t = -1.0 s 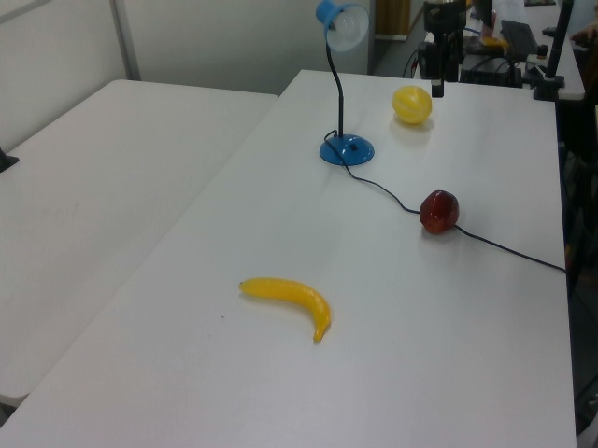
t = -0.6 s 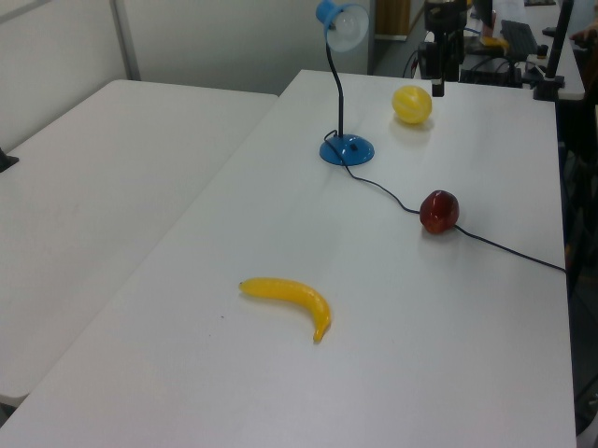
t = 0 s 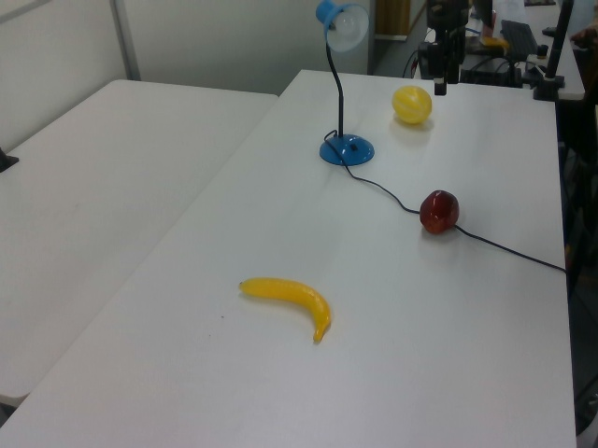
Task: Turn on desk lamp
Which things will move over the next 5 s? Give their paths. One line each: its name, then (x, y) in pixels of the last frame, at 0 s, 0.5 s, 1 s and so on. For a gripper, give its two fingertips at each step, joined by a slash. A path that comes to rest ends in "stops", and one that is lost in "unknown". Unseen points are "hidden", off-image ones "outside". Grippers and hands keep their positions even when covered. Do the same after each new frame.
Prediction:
gripper: (453, 83)/(441, 94) (418, 90)/(417, 90) (389, 104)/(388, 105) (372, 126)/(371, 126) (360, 132)/(359, 132) (354, 143)/(354, 143) (353, 143)/(353, 143) (353, 141)/(352, 141) (362, 124)/(361, 124) (387, 136)/(387, 136) (434, 109)/(425, 117)

